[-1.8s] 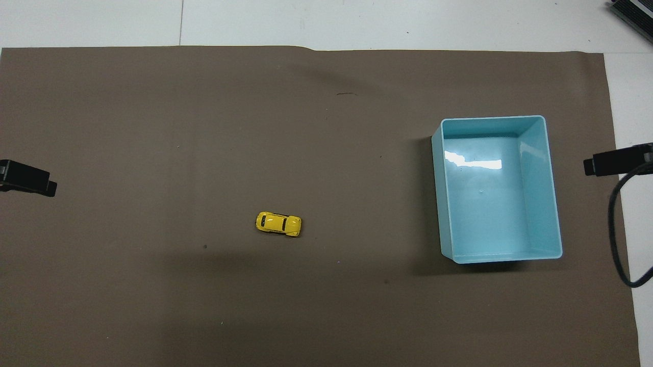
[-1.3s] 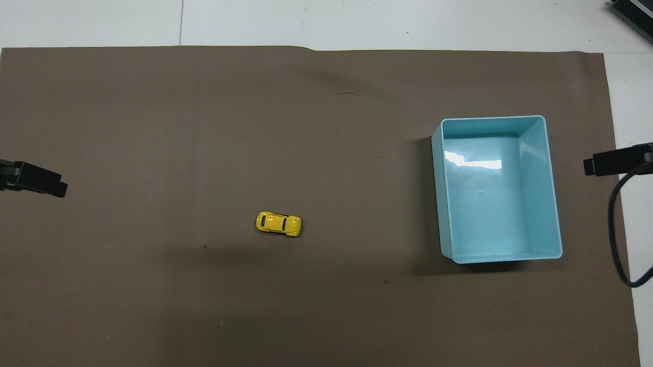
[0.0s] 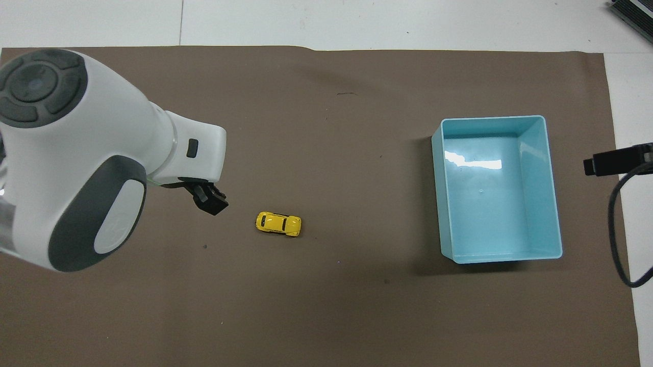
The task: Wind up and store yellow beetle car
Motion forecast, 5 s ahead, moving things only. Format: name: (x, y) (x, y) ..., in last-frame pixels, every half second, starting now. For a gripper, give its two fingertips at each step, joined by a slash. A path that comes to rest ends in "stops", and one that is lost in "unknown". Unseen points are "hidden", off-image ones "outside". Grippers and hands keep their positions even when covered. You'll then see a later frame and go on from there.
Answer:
yellow beetle toy car: (279, 224) (279, 224) (279, 224) (279, 224) (279, 224) hidden hidden hidden hidden (236, 215) (228, 213)
robot's left gripper: (217, 196)/(187, 157) (227, 207)/(218, 164) (259, 222)/(257, 183) (270, 233)/(267, 196) (283, 242)/(280, 209) (283, 232)/(281, 215) (277, 231)/(275, 214) (264, 228)/(263, 211) (252, 225)/(251, 208) (238, 222)/(237, 205) (229, 220)/(228, 203)

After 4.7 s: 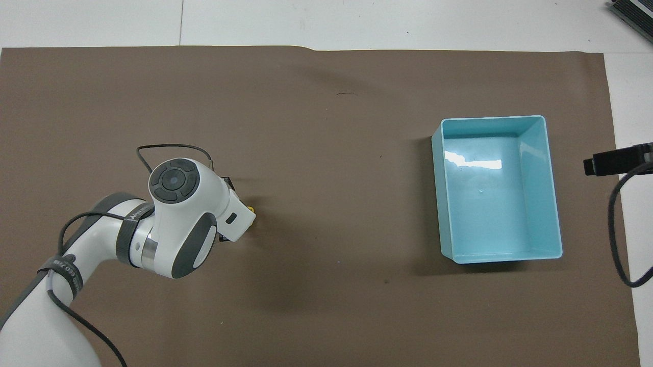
yellow beetle toy car: (232, 214) (228, 213) (272, 217) (371, 219) (417, 220) stops
robot's left gripper: (235, 221)/(233, 205) (228, 220)/(227, 203) (217, 226)/(210, 189) (184, 195)/(152, 169) (139, 164)/(92, 162) (78, 163)/(25, 166) (74, 174)/(18, 172) (66, 177)/(8, 175) stops
robot's right gripper: (652, 160)/(591, 166) outside/(591, 166) outside/(591, 166) outside/(591, 166) (651, 160)/(590, 168) (626, 169)/(577, 201) (549, 184)/(535, 239) (487, 187)/(486, 238) (448, 190)/(450, 235) (436, 195)/(438, 236) (428, 197)/(430, 236)

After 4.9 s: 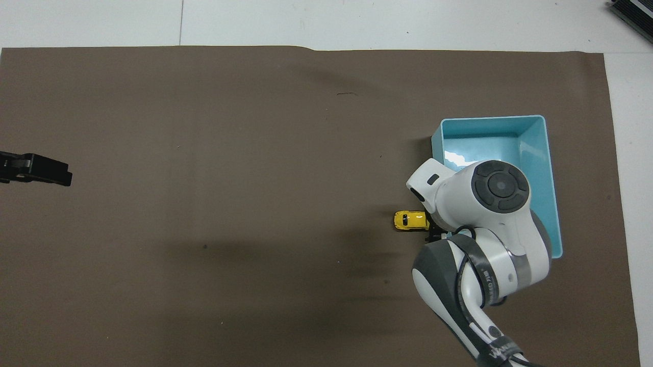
yellow beetle toy car: (417, 220) (417, 220) (417, 220) (417, 219) (414, 216) (409, 208) (417, 196) (447, 186) (483, 188) (485, 199) (484, 204)
robot's right gripper: (428, 197)/(431, 236) (424, 197)/(426, 234) (419, 197)/(421, 233) (418, 204)/(420, 228) (417, 207)/(418, 223) (408, 199)/(409, 215) (415, 185)/(416, 202) (448, 175)/(449, 193) (493, 174)/(495, 192) (487, 189)/(488, 206) (486, 195)/(488, 212)

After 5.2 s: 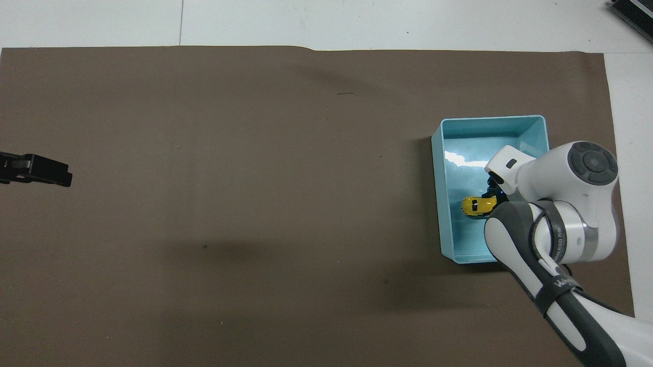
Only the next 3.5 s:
robot's right gripper: (487, 196)/(489, 212) (490, 181)/(492, 214) (509, 149)/(502, 189) (535, 125)/(516, 166) (560, 124)/(525, 157) (607, 139)/(555, 156) (647, 160)/(585, 159) outside/(593, 157)

